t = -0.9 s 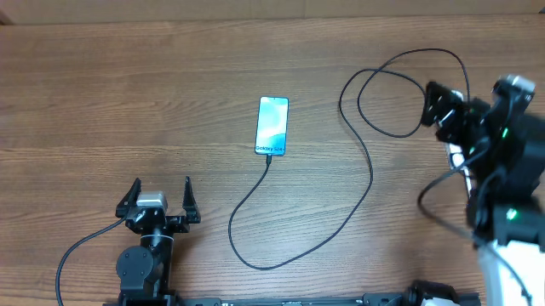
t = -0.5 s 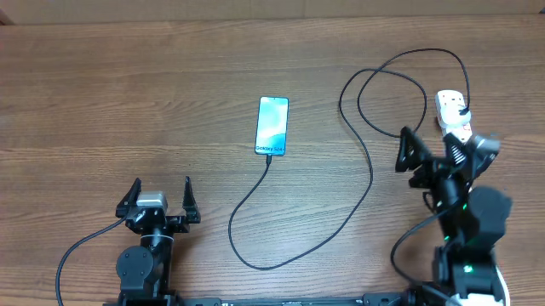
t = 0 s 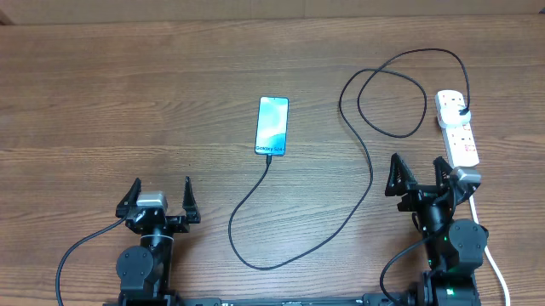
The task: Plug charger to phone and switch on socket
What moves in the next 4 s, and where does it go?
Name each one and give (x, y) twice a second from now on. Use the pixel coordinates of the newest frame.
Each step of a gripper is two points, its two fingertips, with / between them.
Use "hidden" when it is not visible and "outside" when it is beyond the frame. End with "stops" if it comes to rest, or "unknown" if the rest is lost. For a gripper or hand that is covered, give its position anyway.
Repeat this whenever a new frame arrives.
robot's right gripper: (397, 156)/(437, 158) (398, 168)/(439, 172) (401, 170)/(444, 173) stops

